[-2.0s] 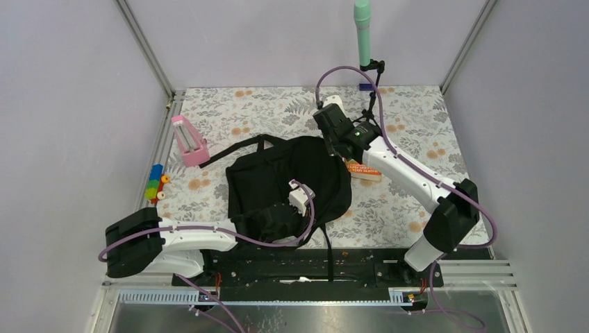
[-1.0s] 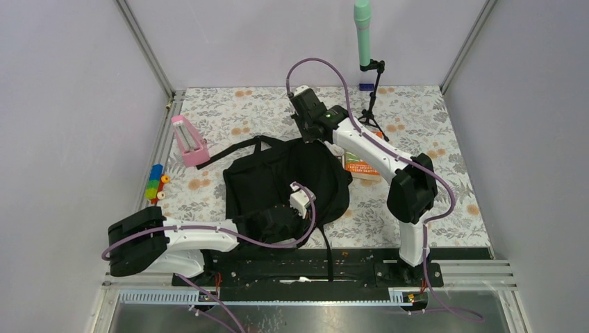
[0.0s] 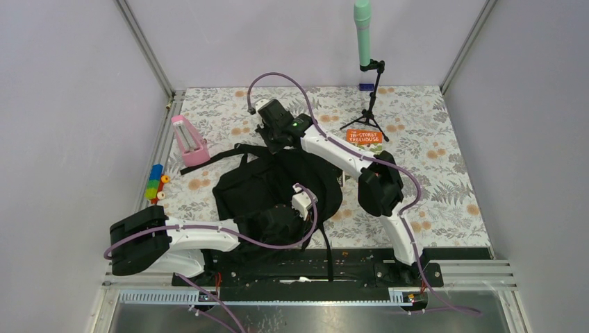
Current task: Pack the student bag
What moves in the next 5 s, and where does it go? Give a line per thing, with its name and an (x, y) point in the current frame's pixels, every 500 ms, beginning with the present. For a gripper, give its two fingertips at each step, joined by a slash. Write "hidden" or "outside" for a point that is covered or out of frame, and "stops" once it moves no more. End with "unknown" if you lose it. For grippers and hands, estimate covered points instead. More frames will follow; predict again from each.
robot's left gripper: (316, 225)/(316, 226) (316, 226)/(317, 227) (310, 208)/(324, 223) (276, 174)/(301, 185) (257, 160)/(274, 160) (270, 158)/(279, 158) (277, 159)/(278, 159) (273, 158)/(273, 158) (267, 160)/(267, 160) (258, 160)/(275, 159) (292, 171)/(309, 172)
robot's right gripper: (270, 147)/(270, 147) (263, 156)/(263, 156) (270, 153)/(280, 145) (307, 146)/(328, 137) (305, 160)/(323, 152) (297, 159)/(313, 151) (304, 154)/(304, 154) (314, 150)/(314, 150) (315, 150)/(315, 150) (317, 158)/(336, 150) (338, 184)/(346, 182)

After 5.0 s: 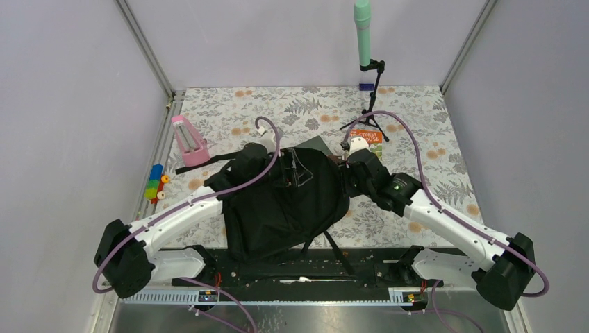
black backpack: (281, 201) (281, 201) (281, 201) (281, 201) (280, 201) (279, 201) (279, 201) (278, 201) (272, 200) (262, 198) (256, 197)
robot's left gripper: (294, 173)/(311, 174) (307, 178)/(326, 179) (316, 179)/(326, 180) (294, 177)/(294, 177) (251, 198)/(256, 197) (236, 186)/(251, 181) (247, 180)/(271, 170) (263, 189)/(268, 186) (243, 170)/(244, 170) (229, 174)/(229, 174) (216, 174)/(217, 174)
robot's right gripper: (339, 184)/(346, 182) (348, 182)/(348, 182) (347, 183)/(347, 183) (347, 183)/(347, 183) (345, 184)/(345, 184) (344, 184)/(344, 184) (344, 184)/(344, 184) (344, 184)/(344, 184) (334, 183)/(347, 181) (352, 177)/(372, 186) (355, 180)/(365, 198)

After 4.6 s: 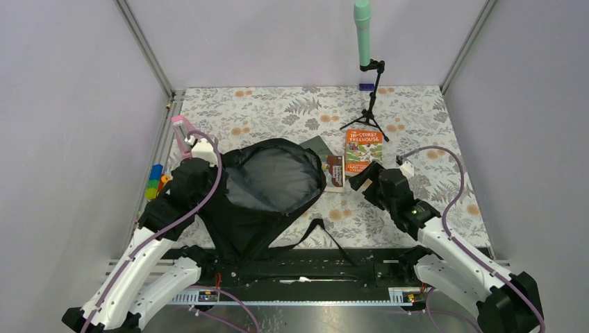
orange Treehouse book: (364, 153) (364, 153) (364, 153) (364, 151) (366, 150) (370, 149) (367, 144) (352, 152) (338, 163) (348, 171) (365, 179)
robot's left gripper: (225, 173)/(226, 173) (216, 174)/(217, 174) (218, 173)/(219, 173) (219, 174)/(220, 174) (219, 173)/(220, 173) (223, 173)/(224, 173) (229, 174)/(230, 174) (234, 175)/(235, 176) (242, 177)/(243, 177) (234, 175)/(235, 175) (234, 176)/(235, 176)
robot's right gripper: (351, 179)/(368, 191) (356, 175)/(363, 194) (358, 164)/(357, 183) (358, 159)/(356, 175) (358, 163)/(357, 170) (366, 163)/(367, 167) (374, 156)/(379, 159) (369, 157)/(375, 157) (356, 161)/(361, 160) (380, 163)/(386, 161) (374, 171)/(380, 169)

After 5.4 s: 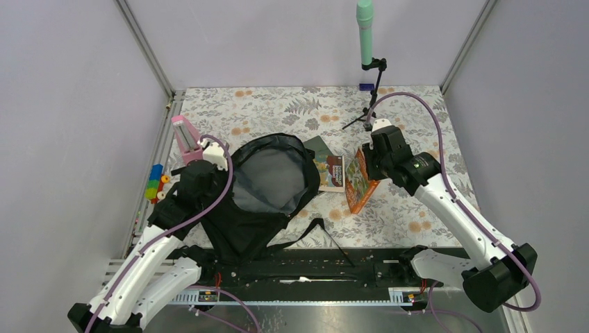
black backpack: (256, 196) (256, 196) (256, 197) (259, 198) (271, 201) (271, 201) (271, 201) (270, 201) (266, 200) (261, 200) (260, 200)
orange Treehouse book: (362, 180) (366, 181) (370, 183) (367, 155) (305, 176) (299, 184) (294, 187) (286, 189) (274, 188) (277, 189) (279, 190)
robot's left gripper: (233, 176)/(234, 176) (233, 176)/(234, 176) (233, 176)/(234, 176) (246, 178)/(246, 179) (254, 183)/(255, 184) (255, 182)/(256, 183) (257, 182)/(258, 183) (257, 182)/(258, 182) (256, 179)/(257, 179) (252, 176)/(253, 177) (252, 176)/(253, 176)
robot's right gripper: (368, 170)/(374, 168) (360, 177)/(372, 175) (363, 180)/(370, 179) (371, 155)/(377, 154) (318, 178)/(321, 174) (308, 187)/(312, 184) (298, 188)/(302, 187) (282, 194)/(286, 193) (263, 195)/(267, 192) (270, 195)/(282, 190) (275, 194)/(295, 182)

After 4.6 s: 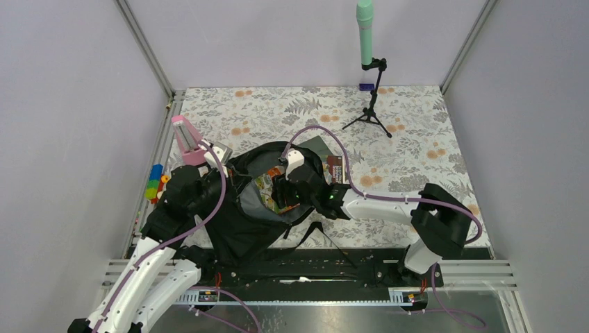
yellow and maroon paperback: (327, 173) (327, 173) (327, 173) (327, 173) (326, 173) (326, 173) (325, 173) (324, 172) (336, 171) (348, 168) (360, 164)
robot's left gripper: (252, 176)/(252, 176) (252, 176)/(253, 177) (247, 171)/(248, 171) (237, 170)/(238, 170) (237, 170)/(238, 170) (238, 170)/(238, 170) (238, 169)/(238, 170) (237, 169)/(238, 169) (238, 169)/(238, 170) (239, 170)/(240, 170) (243, 172)/(244, 172)
robot's right gripper: (272, 196)/(285, 189) (277, 191)/(296, 178) (310, 171)/(335, 163) (347, 182)/(367, 190) (339, 179)/(352, 190) (332, 173)/(341, 184) (334, 176)/(339, 183) (333, 177)/(335, 181) (347, 174)/(349, 178) (358, 171)/(361, 174) (374, 168)/(379, 169)

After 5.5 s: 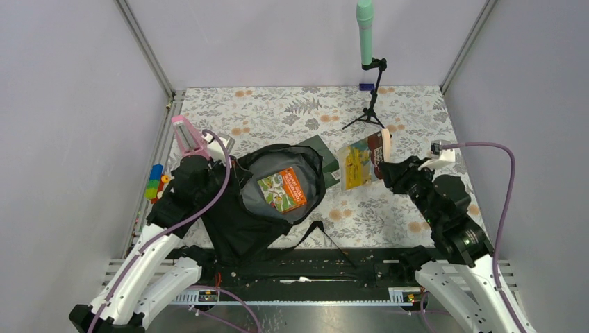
black backpack: (260, 201) (265, 202) (267, 202) (267, 202) (267, 202) (264, 202) (264, 202) (264, 202) (255, 201) (238, 198) (227, 197)
orange Treehouse book: (282, 190) (287, 196) (290, 196) (290, 196) (290, 196) (288, 196) (288, 196) (288, 196) (275, 191) (254, 182) (241, 177)
yellow and maroon paperback: (364, 159) (327, 166) (300, 187) (300, 190) (293, 191) (283, 192) (283, 192) (282, 192) (272, 188) (251, 180) (237, 175)
robot's left gripper: (252, 173)/(253, 173) (259, 178)/(260, 179) (261, 180)/(261, 180) (261, 180)/(261, 180) (261, 180)/(261, 180) (261, 180)/(261, 180) (260, 179)/(260, 179) (252, 175)/(252, 175) (218, 164)/(219, 164) (199, 164)/(200, 164) (207, 166)/(208, 166)
robot's right gripper: (380, 162)/(385, 163) (349, 162)/(353, 161) (316, 177)/(320, 176) (326, 181)/(331, 181) (314, 184)/(320, 184) (291, 191)/(297, 190) (288, 194)/(303, 192) (288, 188)/(310, 179) (324, 168)/(347, 162) (325, 185)/(347, 178) (313, 172)/(331, 172)

